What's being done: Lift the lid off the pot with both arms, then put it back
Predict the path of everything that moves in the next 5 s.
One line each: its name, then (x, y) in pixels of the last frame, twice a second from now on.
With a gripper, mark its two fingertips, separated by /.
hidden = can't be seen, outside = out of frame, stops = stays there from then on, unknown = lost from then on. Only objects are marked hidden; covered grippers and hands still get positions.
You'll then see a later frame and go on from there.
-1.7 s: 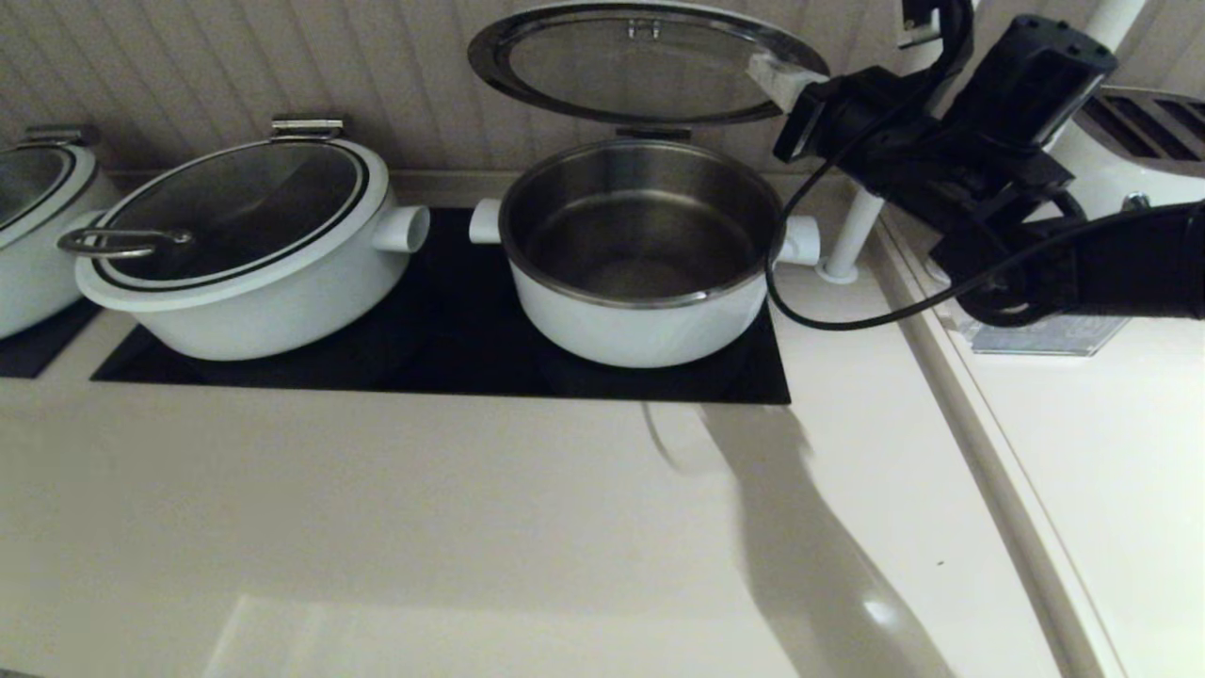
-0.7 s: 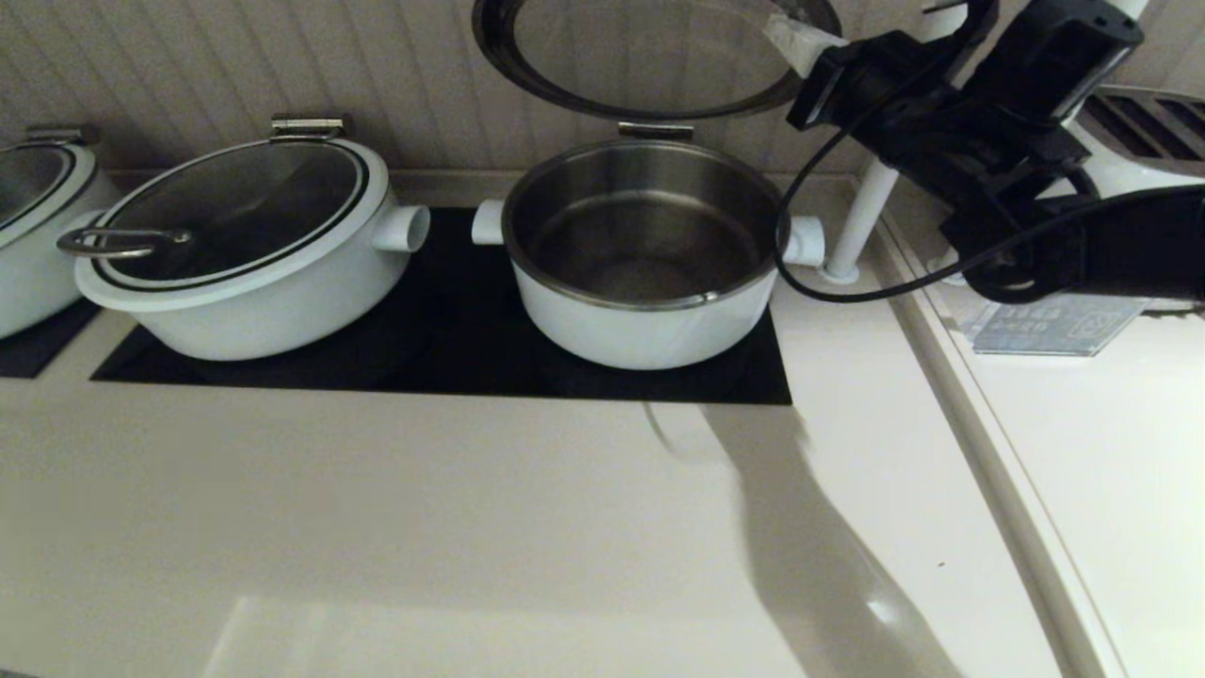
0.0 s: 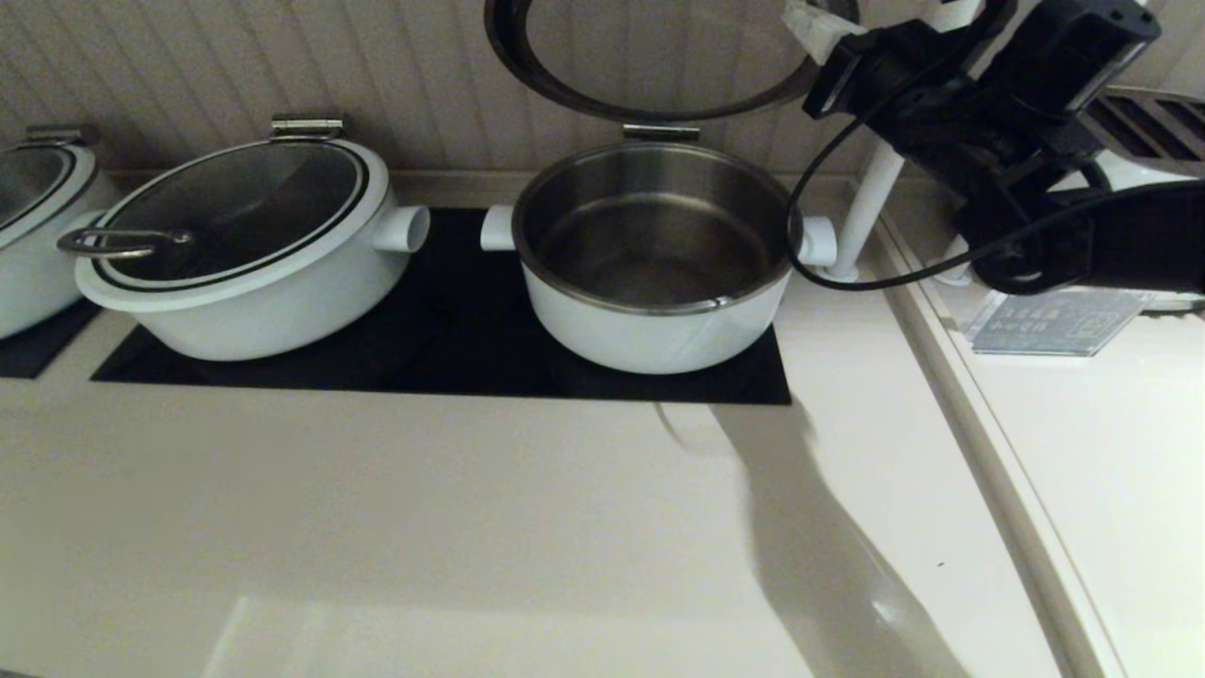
robot's right gripper: outside outside (796, 31)/(799, 30) (795, 71)/(798, 70) (818, 82)/(821, 81) (879, 63)/(882, 62) outside outside outside outside outside

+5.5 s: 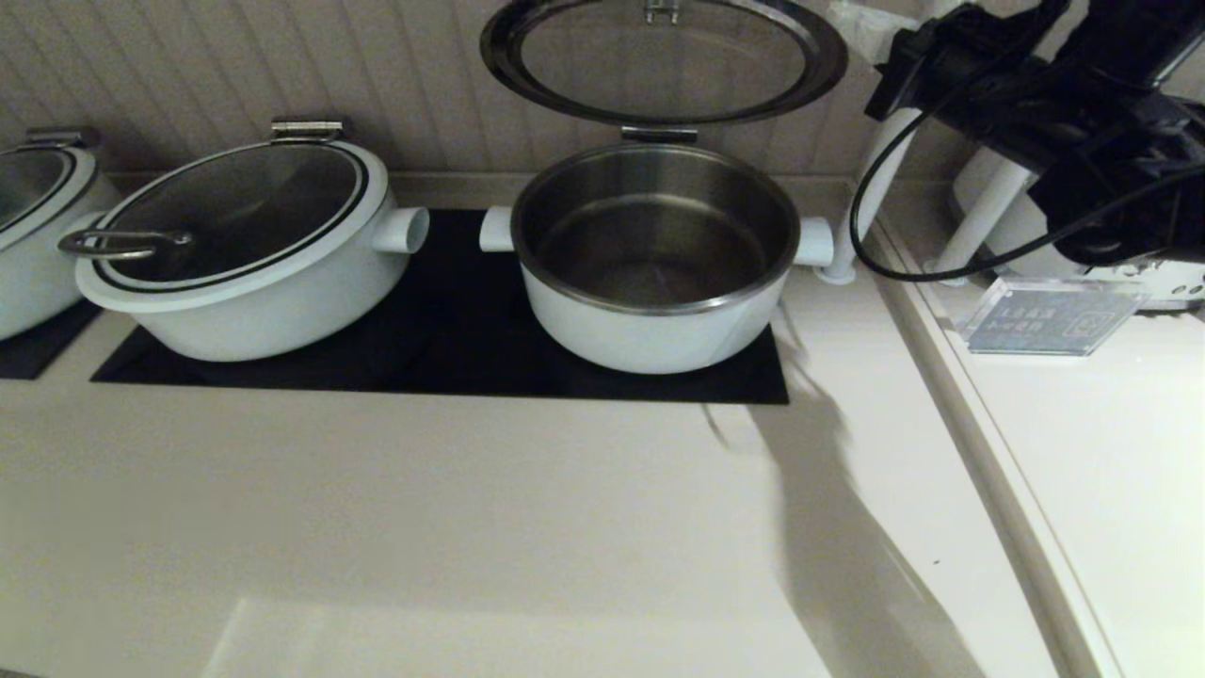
glass pot lid with white rim: (663, 56) (659, 95) (658, 112) (657, 125) (655, 143) (652, 173) (651, 197) (651, 211) (651, 219) stops
robot's right gripper: outside (820, 43)/(823, 42) (820, 76)/(822, 74) (812, 104)/(815, 102) (797, 125)/(799, 123) (786, 159)/(788, 157) (777, 202)/(779, 200) (753, 228)/(755, 226) (745, 250)/(747, 248) stops

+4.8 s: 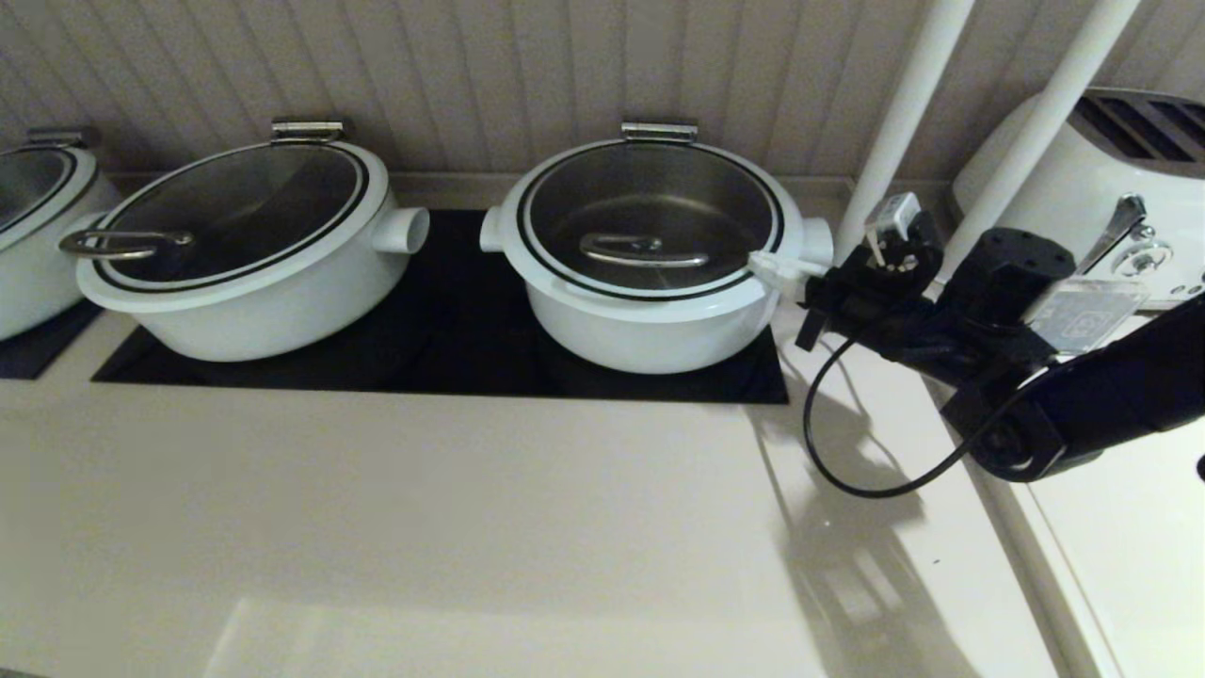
robot's right gripper: (746, 254)/(748, 252) (757, 232)/(758, 230) (798, 173)/(800, 171) (914, 139)/(917, 137) (1086, 324)/(1091, 321) (1193, 602)/(1199, 600) outside outside stops

